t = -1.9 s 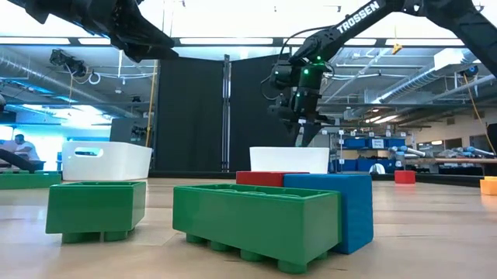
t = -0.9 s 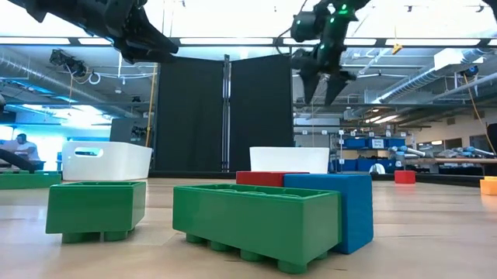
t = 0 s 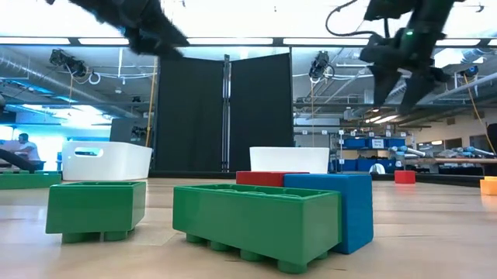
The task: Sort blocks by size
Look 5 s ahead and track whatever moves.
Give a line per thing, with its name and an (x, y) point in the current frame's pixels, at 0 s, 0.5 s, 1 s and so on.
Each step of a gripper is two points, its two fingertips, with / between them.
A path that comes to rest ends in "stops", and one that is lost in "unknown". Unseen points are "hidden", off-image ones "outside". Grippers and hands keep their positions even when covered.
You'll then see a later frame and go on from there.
blue cube: (328, 212) (328, 212) (328, 212) (328, 212) (328, 212) (328, 212) (328, 211) (329, 208) (331, 198) (315, 167) (254, 144)
long green toy brick: (257, 224) (257, 224) (257, 224) (257, 224) (257, 224) (215, 178) (193, 205) stops
green toy brick: (96, 211) (96, 211) (96, 211) (96, 211) (96, 211) (75, 208) (31, 204) stops
robot's left gripper: (184, 57)/(189, 45) (265, 35)/(274, 19) (312, 56)/(314, 36) (319, 108)/(309, 91) (319, 159)/(302, 163) (351, 193)/(344, 210) (339, 199)/(318, 219) (336, 202)/(327, 211) (341, 198)/(339, 203) (330, 154)/(335, 153) (255, 146)/(255, 146)
robot's right gripper: (377, 109)/(401, 114) (394, 105)/(407, 113) (402, 107)/(410, 113) (400, 108)/(409, 112) (397, 107)/(406, 111) (396, 107)/(405, 110) (395, 107)/(404, 110) (394, 106)/(403, 109) stops

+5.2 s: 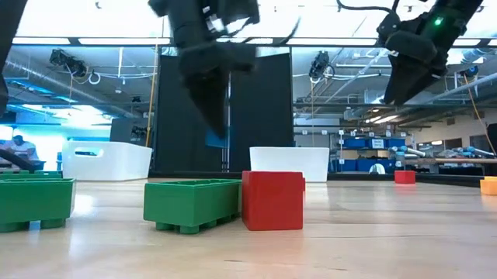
blue cube: (217, 136) (159, 124) (122, 125) (119, 139) hidden hidden hidden hidden hidden hidden hidden
robot's left gripper: (221, 138)/(221, 137) (149, 120)/(153, 120) (113, 125)/(121, 126) (116, 148)/(126, 149) (115, 158)/(125, 160) (111, 159)/(128, 162) (113, 138)/(128, 142) (137, 106)/(149, 108) (170, 77)/(177, 71) (173, 67)/(177, 59) (180, 63)/(185, 54)
robot's right gripper: (386, 104)/(397, 106) (380, 101)/(393, 105) (375, 100)/(395, 107) (370, 97)/(390, 105) (369, 97)/(390, 105) (369, 97)/(390, 105) (369, 97)/(389, 105) (369, 97)/(390, 105) (364, 93)/(385, 103) (357, 88)/(377, 100) (364, 87)/(382, 104)

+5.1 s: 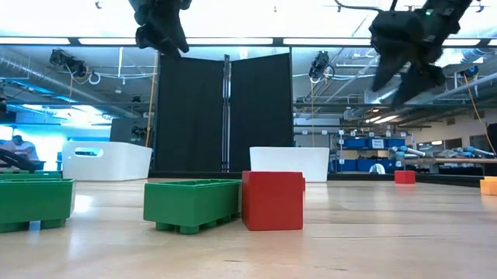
small red toy brick: (294, 184) (294, 184) (294, 184) (294, 184) (294, 184) hidden hidden hidden (266, 114) (246, 44) (238, 26)
robot's left gripper: (181, 62)/(186, 52) (182, 61)/(187, 50) (185, 59)/(190, 48) (183, 52)/(183, 39) (163, 72)/(164, 56) (160, 76)/(160, 60) (164, 72)/(164, 55) (185, 44)/(186, 23) (191, 36)/(190, 23) (212, 27)/(206, 23) (232, 24)/(225, 33)
robot's right gripper: (374, 92)/(391, 109) (422, 121)/(435, 131) (389, 151)/(390, 149) (297, 140)/(304, 144) (295, 175)/(299, 171) (287, 191)/(287, 184) (283, 192)/(283, 190) (281, 185)/(284, 185) (258, 114)/(263, 121) (239, 32)/(241, 47) (230, 18)/(230, 36)

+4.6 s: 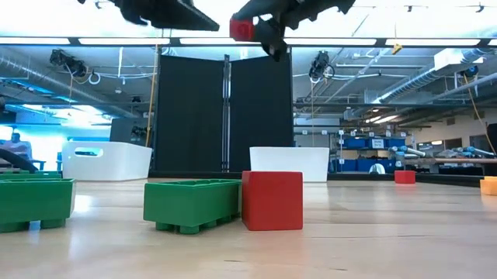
small red toy brick: (242, 29) (237, 26) (233, 22) (231, 21) (226, 25) (196, 38) (165, 50) (72, 40) hidden hidden hidden
robot's left gripper: (219, 28)/(212, 27) (233, 22)/(226, 32) (239, 13)/(233, 23) (243, 15)/(241, 20) (242, 20)/(240, 23) (239, 27)/(238, 29) (204, 60)/(204, 60) (80, 61)/(86, 56) outside outside outside
robot's right gripper: (236, 20)/(236, 38) (228, 13)/(228, 31) (225, 5)/(225, 25) (225, 8)/(226, 27) (223, 10)/(225, 36) (226, 10)/(227, 43) (269, 53)/(272, 88) (277, 72)/(282, 100) (278, 73)/(281, 100) (278, 73)/(281, 100) (274, 71)/(277, 98)

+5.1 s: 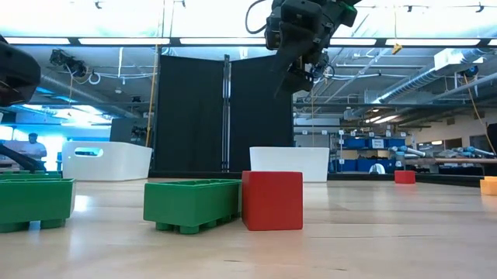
robot's left gripper: outside outside outside (27, 75)/(37, 71) (128, 79)/(129, 81) (145, 95)/(142, 96) (155, 98)/(151, 100) (159, 101)/(156, 99) (145, 87)/(142, 80) (141, 82)/(138, 71) (141, 81)/(138, 70)
robot's right gripper: (274, 71)/(276, 97) (274, 71)/(276, 97) (274, 68)/(276, 96) (283, 82)/(289, 105) (306, 99)/(319, 114) (325, 102)/(343, 107) (337, 97)/(366, 103) (407, 110)/(428, 104) (484, 151)/(490, 143) outside outside

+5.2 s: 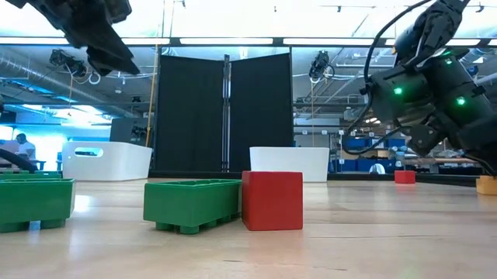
small orange toy brick: (489, 185) (417, 163) (344, 141) (286, 124) hidden hidden hidden hidden hidden hidden hidden
robot's left gripper: (137, 73)/(131, 60) (103, 73)/(91, 61) (107, 67)/(96, 54) (125, 44)/(113, 30) (130, 52)/(119, 40) (136, 46)/(127, 32) (145, 39)/(138, 26) (160, 28)/(163, 15) (162, 22)/(166, 6) (160, 39)/(165, 20) (109, 105)/(115, 102)
robot's right gripper: outside (424, 156)/(425, 157) (301, 92)/(308, 96) (288, 137)/(295, 139) (289, 151)/(302, 154) (293, 132)/(306, 136) (313, 107)/(323, 111) (330, 88)/(340, 103) (321, 78)/(331, 97) (327, 87)/(336, 104) (323, 94)/(333, 110)

